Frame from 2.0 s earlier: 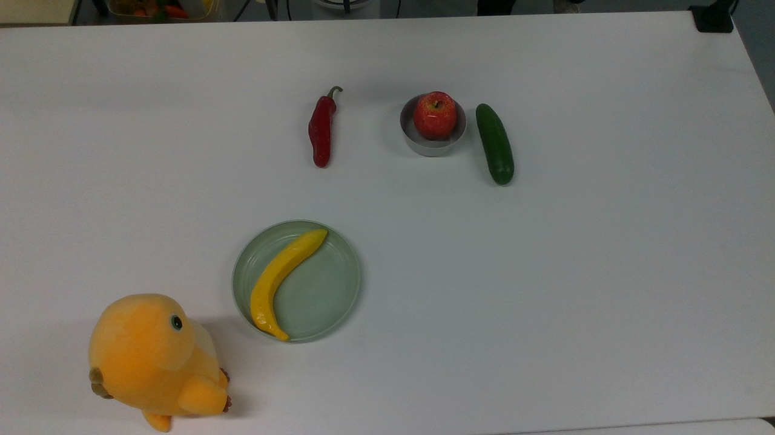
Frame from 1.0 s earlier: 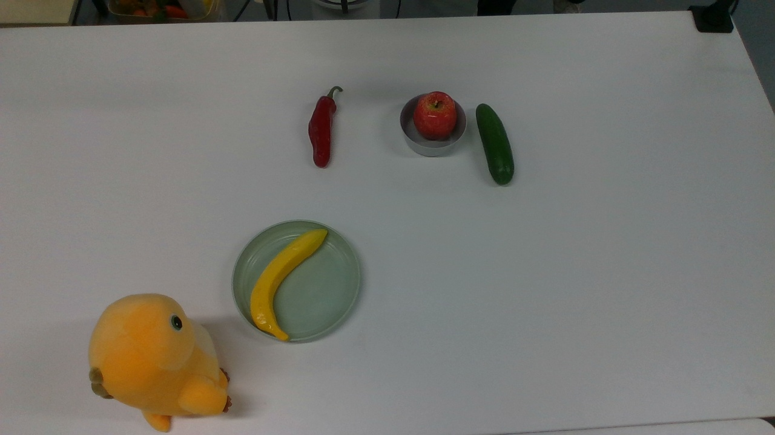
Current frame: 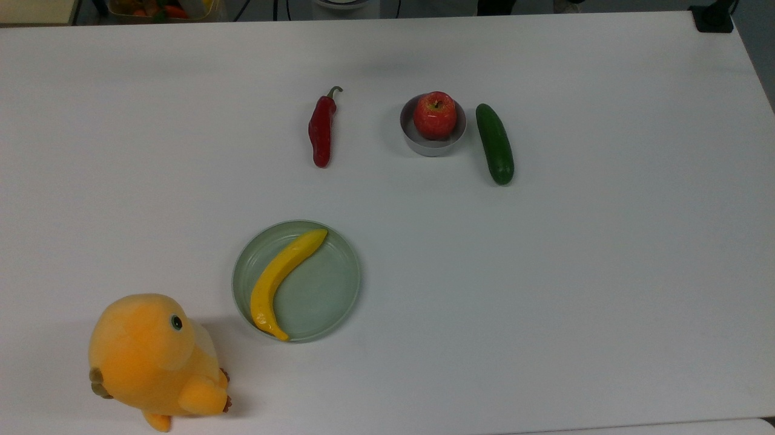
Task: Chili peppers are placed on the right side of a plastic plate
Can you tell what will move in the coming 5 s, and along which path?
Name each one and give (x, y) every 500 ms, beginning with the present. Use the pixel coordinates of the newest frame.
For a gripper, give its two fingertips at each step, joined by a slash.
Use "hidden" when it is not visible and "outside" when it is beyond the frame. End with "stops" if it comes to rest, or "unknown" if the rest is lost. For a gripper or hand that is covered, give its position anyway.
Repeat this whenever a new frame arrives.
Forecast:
red chili pepper: (322, 128) (322, 128) (322, 128) (322, 128) (322, 128) (320, 127) (320, 127) (318, 123) (293, 102) (244, 112) (189, 163)
black two-finger robot gripper: outside (295, 36)/(352, 28) (293, 69)/(349, 62) (289, 100)/(344, 95) (291, 119)/(343, 115) (302, 125)/(334, 122) (306, 126)/(331, 123) (304, 121)/(328, 119) (281, 101)/(306, 98) (232, 106)/(262, 106) (176, 153)/(207, 154)

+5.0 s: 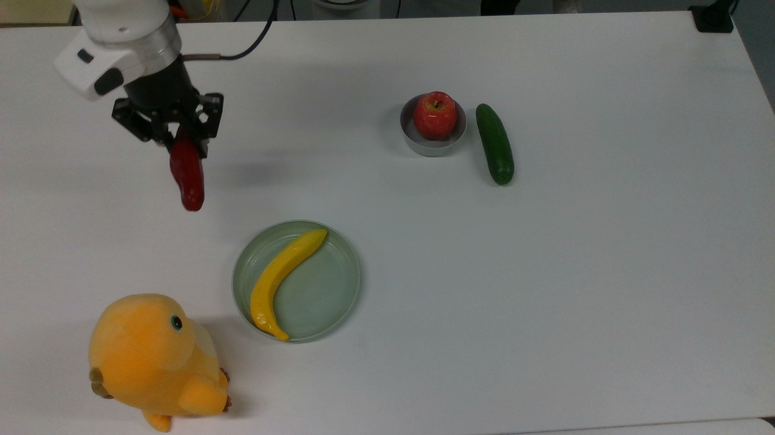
red chili pepper: (186, 166) (177, 227) (191, 260) (204, 271) stops
black two-finger robot gripper: (173, 156)/(205, 157) (165, 221)/(194, 221) (178, 255)/(207, 254) (179, 263)/(221, 261) (157, 253)/(225, 249) (138, 177)/(213, 175) (127, 33)/(201, 41) outside outside outside outside

